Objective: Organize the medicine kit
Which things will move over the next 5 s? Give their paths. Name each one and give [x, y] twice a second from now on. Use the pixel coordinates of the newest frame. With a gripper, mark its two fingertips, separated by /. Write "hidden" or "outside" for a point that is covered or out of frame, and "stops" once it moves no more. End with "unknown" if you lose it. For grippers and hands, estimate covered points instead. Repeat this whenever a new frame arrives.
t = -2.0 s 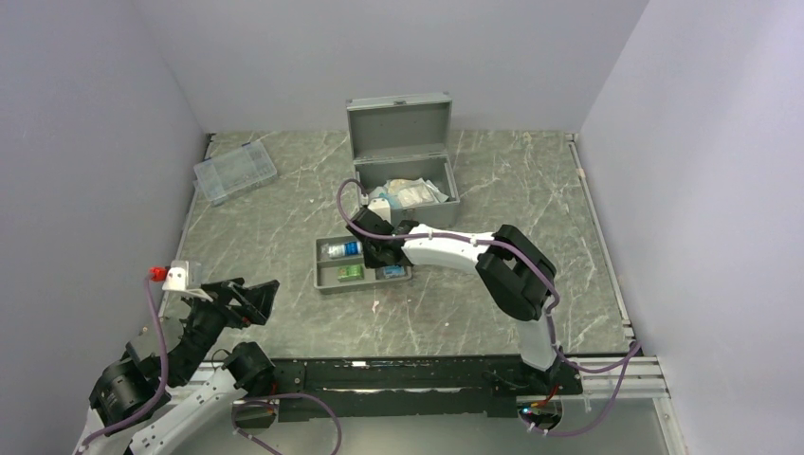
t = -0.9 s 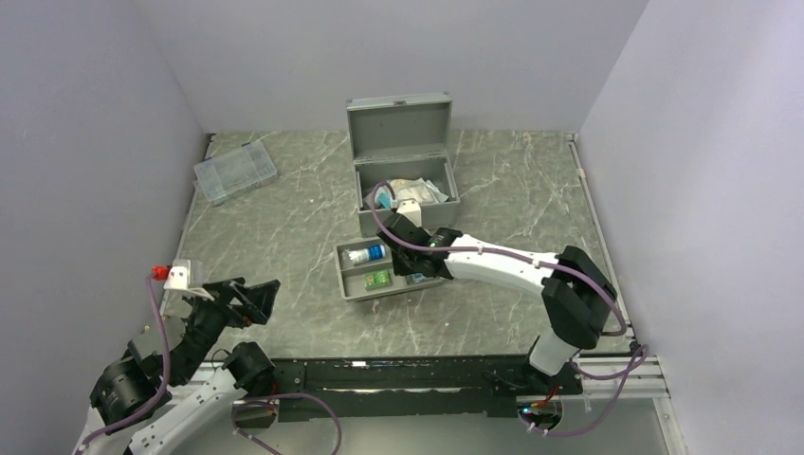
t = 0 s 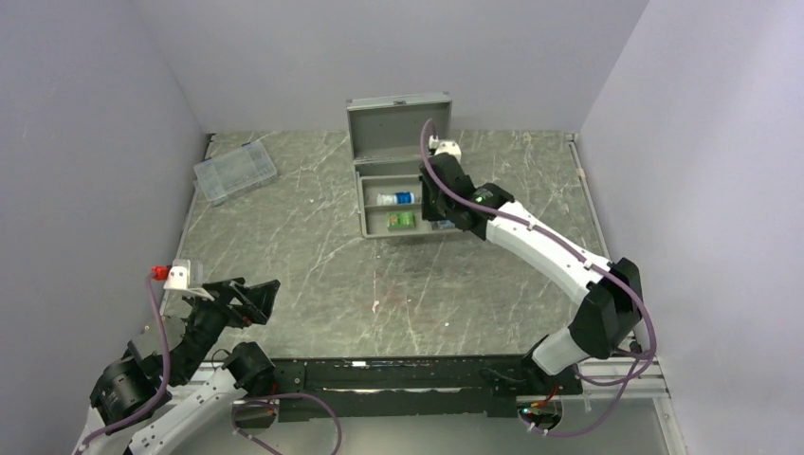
grey divided tray: [411, 205] [408, 186] [406, 173] [406, 176] [404, 176] [404, 178] [404, 179] [404, 182] [404, 187] stops
robot's right gripper: [427, 207]/[427, 207] [424, 184]/[424, 184] [418, 172]/[418, 172] [418, 176]/[418, 176] [417, 176]/[417, 176] [417, 177]/[417, 177] [416, 180]/[416, 180] [416, 185]/[416, 185] [416, 188]/[416, 188] [417, 189]/[417, 189] [412, 191]/[424, 189]

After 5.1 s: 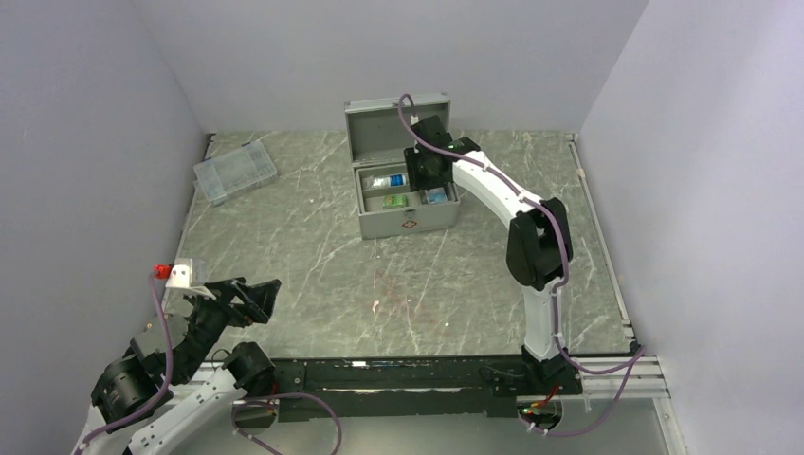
grey divided tray: [404, 189] [404, 189] [404, 189] [404, 189] [405, 187] [407, 192] [401, 219] [396, 238] stops
silver medicine case: [403, 173] [403, 173] [403, 173] [403, 173] [403, 174] [406, 177] [402, 203] [395, 219] stops
robot's left gripper: [243, 278]/[277, 280] [252, 272]/[289, 274] [288, 255]/[327, 258] [294, 257]/[333, 261] [291, 259]/[328, 262] [288, 261]/[326, 265] [288, 264]/[325, 267] [289, 266]/[326, 270] [291, 268]/[328, 272] [302, 277]/[338, 283] [325, 295]/[356, 304]
robot's right gripper: [413, 189]/[426, 187] [440, 170]/[460, 170] [452, 175]/[471, 176] [446, 187]/[462, 188] [450, 191]/[454, 192] [450, 200]/[455, 200] [447, 233]/[452, 232] [443, 246]/[447, 246] [440, 214]/[460, 214] [441, 152]/[465, 154] [431, 140]/[455, 139]

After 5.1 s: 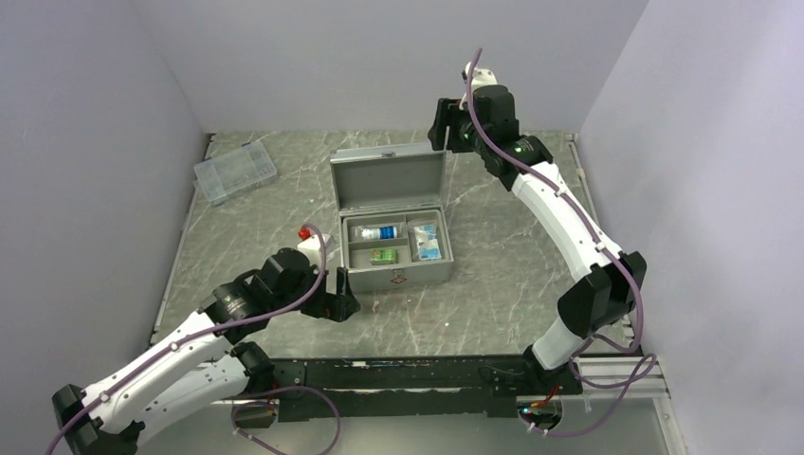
silver medicine case: [393, 224] [393, 224] [393, 224] [393, 224] [394, 225] [394, 228] [395, 234] [396, 240] stops
robot's left gripper: [328, 297]/[358, 305] [336, 272]/[367, 275] [334, 249]/[361, 246] [332, 240]/[357, 235] [328, 233]/[353, 226] [325, 230]/[350, 222] [324, 230]/[348, 223] [321, 243]/[346, 236] [321, 260]/[345, 253] [319, 271]/[343, 264] [313, 273]/[338, 266]
robot's right gripper: [430, 134]/[455, 133] [420, 127]/[444, 124] [405, 110]/[428, 107] [400, 135]/[420, 131] [398, 143]/[415, 139] [399, 153]/[416, 148] [394, 167]/[411, 162] [404, 169]/[423, 162] [418, 171]/[439, 164] [423, 205]/[443, 200] [431, 218]/[452, 213]

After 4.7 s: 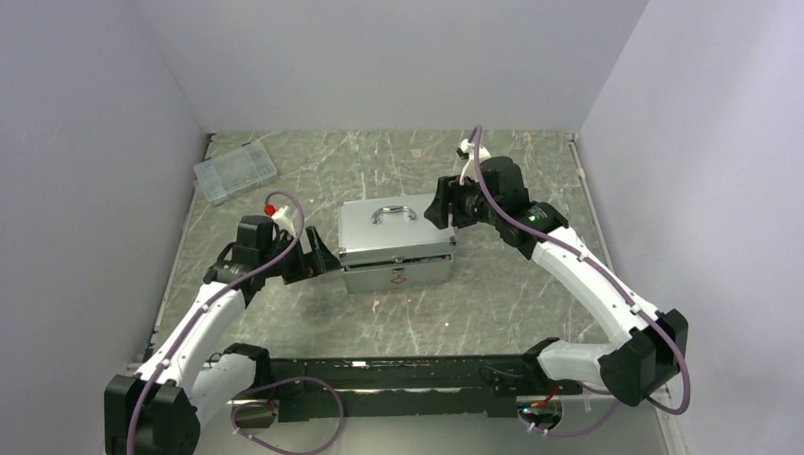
robot's left gripper: [316, 272]/[341, 265] [309, 274]/[336, 268] [309, 255]/[336, 252] [319, 242]/[345, 237] [333, 246]/[357, 242] [344, 250]/[365, 248] [354, 260]/[374, 260] stops
robot's right gripper: [426, 213]/[447, 208] [433, 220]/[455, 216] [435, 250]/[454, 245] [430, 270]/[447, 268] [430, 256]/[447, 257] [435, 250]/[453, 253] [444, 244]/[464, 248] [428, 276]/[444, 277] [418, 283]/[434, 279] [410, 280]/[426, 271] [407, 282]/[423, 272]

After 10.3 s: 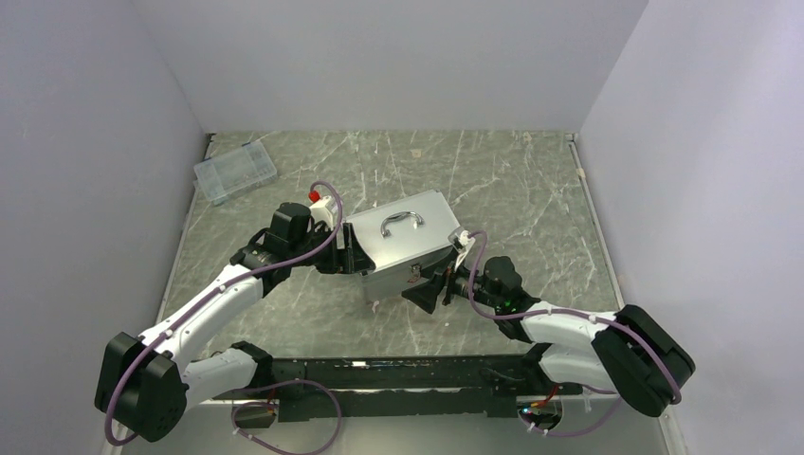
robot's left gripper: [352, 264]/[373, 265] [352, 264]/[373, 265] [352, 264]/[373, 265] [352, 264]/[373, 265] [352, 264]/[373, 265] [352, 264]/[373, 265] [352, 264]/[373, 265] [352, 264]/[373, 265] [351, 263]/[372, 265] [347, 241]/[371, 245] [356, 238]/[379, 240]
robot's right gripper: [402, 292]/[417, 273] [403, 295]/[418, 275] [403, 294]/[418, 275] [402, 293]/[417, 275] [401, 290]/[415, 273] [403, 281]/[417, 268] [402, 278]/[416, 265] [398, 275]/[412, 261] [403, 272]/[418, 256] [409, 277]/[426, 263] [404, 277]/[421, 265]

